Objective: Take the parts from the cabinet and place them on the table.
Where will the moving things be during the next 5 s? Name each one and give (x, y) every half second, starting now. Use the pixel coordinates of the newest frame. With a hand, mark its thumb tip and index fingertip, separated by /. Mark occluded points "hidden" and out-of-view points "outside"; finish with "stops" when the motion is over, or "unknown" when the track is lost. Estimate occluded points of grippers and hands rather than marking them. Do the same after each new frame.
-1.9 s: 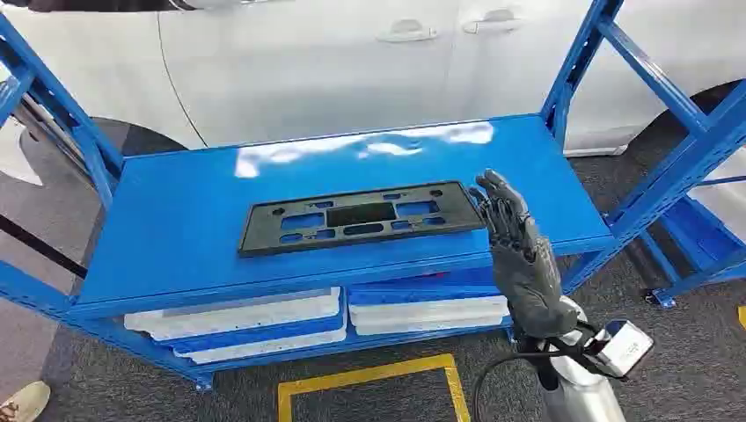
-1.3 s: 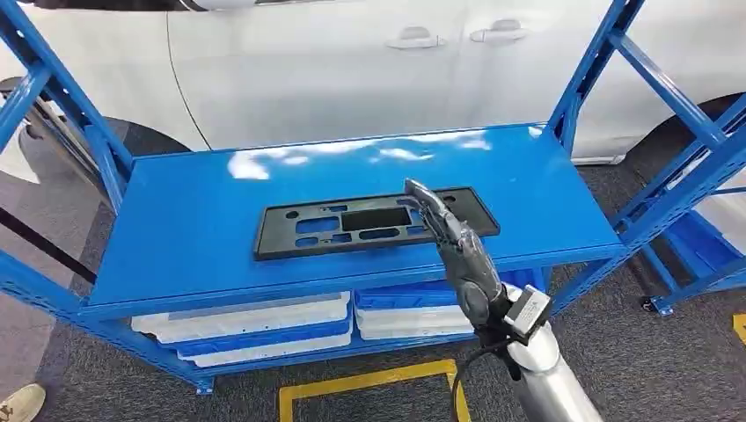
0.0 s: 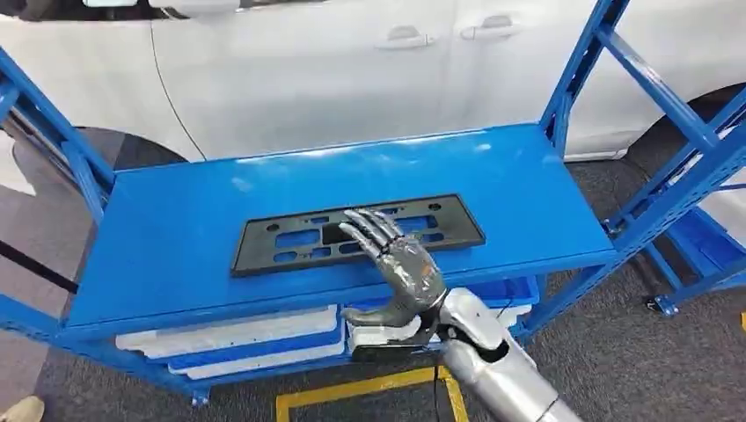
black license plate holder: (358, 233) (372, 235) (374, 235) (376, 234) (378, 229) (379, 223) (380, 217) (392, 206) (403, 196) (411, 196) (416, 130)
right robot hand: (344, 314)/(340, 225) (323, 315)/(304, 251) (315, 295)/(298, 230) (308, 274)/(292, 209) (331, 261)/(317, 198) (360, 249)/(350, 189) (390, 237)/(384, 181) (406, 229)/(401, 185) (422, 222)/(418, 190) (426, 223)/(422, 189) (417, 180)/(426, 152)

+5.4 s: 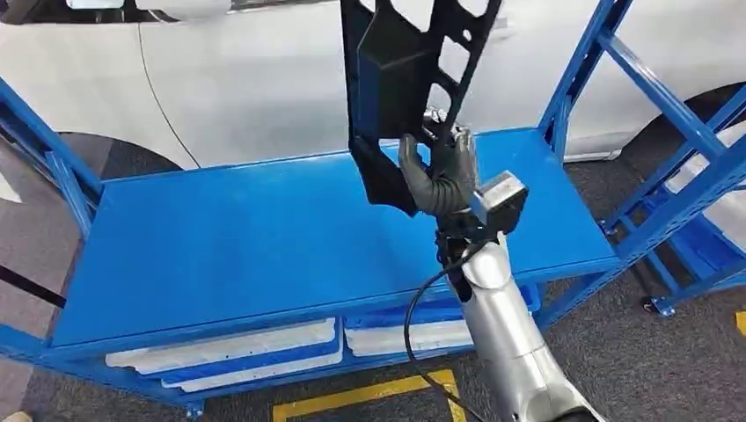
black license plate holder: (420, 64) (486, 106) (520, 140) (539, 159) (553, 216) (562, 295) (571, 332) (571, 329) (571, 327) (543, 317) (536, 338)
right robot hand: (407, 136)/(429, 114) (426, 203)/(449, 170) (435, 249)/(459, 210) (449, 267)/(467, 228) (461, 297)/(469, 246) (467, 335)/(461, 262) (473, 343)/(451, 258) (478, 338)/(457, 253) (483, 333)/(464, 248) (474, 332)/(460, 245) (477, 344)/(465, 262)

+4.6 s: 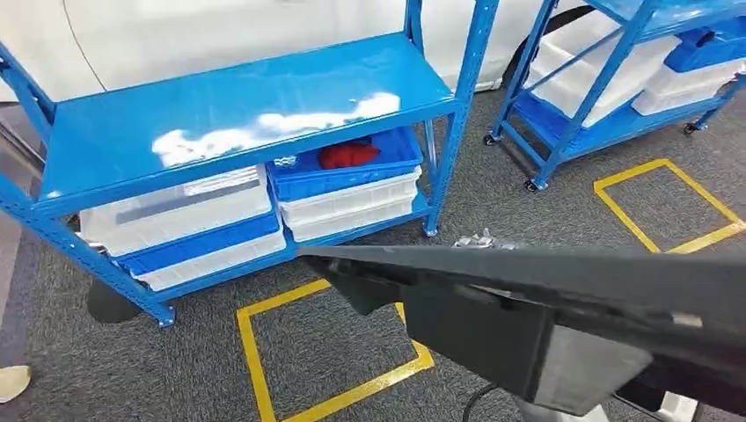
black license plate holder: (536, 315) (536, 344) (540, 336) (497, 252) (428, 187) (386, 173) (400, 161) (439, 151) (449, 146) (446, 141) (444, 136)
right robot hand: (472, 332)/(459, 245) (478, 347)/(466, 266) (486, 347)/(479, 259) (453, 331)/(451, 251) (411, 298)/(429, 242) (390, 275)/(422, 232) (395, 265)/(429, 223) (414, 257)/(448, 228) (415, 254)/(452, 225) (415, 251)/(451, 220) (416, 247)/(450, 215)

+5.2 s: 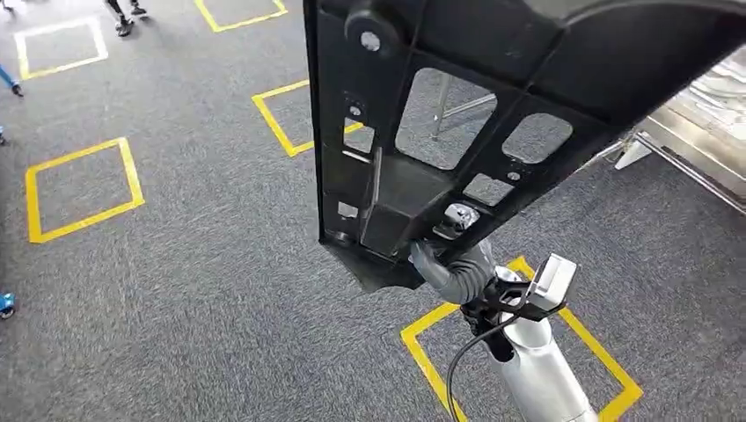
black license plate holder: (443, 134) (455, 132) (467, 129) (472, 128) (476, 125) (473, 125) (468, 128) (465, 131) stops
right robot hand: (416, 246)/(450, 213) (422, 243)/(457, 212) (428, 240)/(465, 211) (429, 239)/(466, 211) (431, 235)/(468, 208) (431, 235)/(467, 208) (430, 237)/(465, 209) stops

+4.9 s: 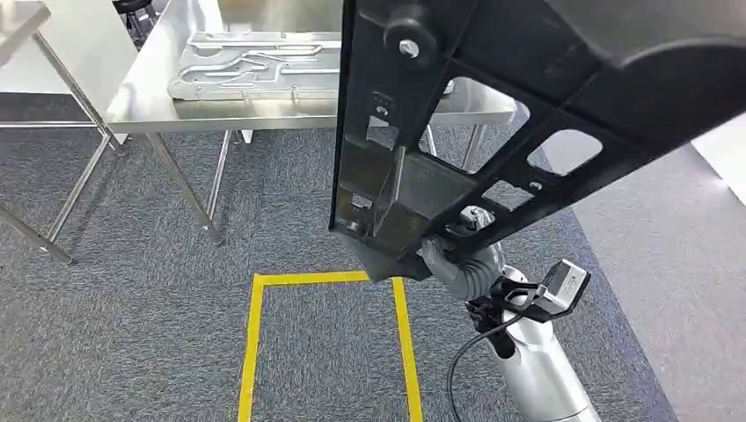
black license plate holder: (466, 136) (465, 135) (464, 133) (484, 129) (504, 128) (530, 119) (435, 104) (410, 141) (396, 181) (364, 199) (373, 198)
right robot hand: (428, 242)/(464, 215) (427, 241)/(463, 213) (426, 240)/(462, 212) (439, 237)/(477, 211) (449, 236)/(488, 213) (466, 222)/(505, 201) (446, 148)/(447, 112) (429, 159)/(422, 130) (420, 196)/(411, 170) (390, 219)/(379, 187) (354, 210)/(373, 140)

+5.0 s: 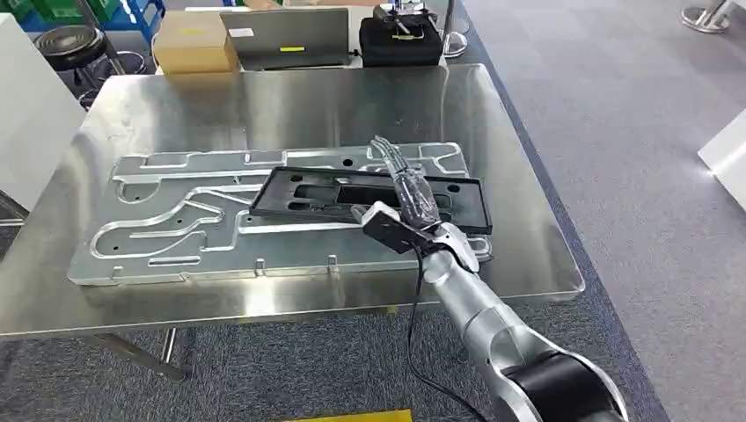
black license plate holder: (373, 198) (356, 200) (371, 189) (366, 170) (367, 146) (363, 124) (362, 102) (365, 82) (362, 62) (357, 51) (351, 47)
right robot hand: (354, 210)/(373, 140) (444, 189)/(465, 82) (581, 258)/(661, 150) (637, 294)/(717, 213) (630, 336)/(684, 298) outside outside outside outside outside outside

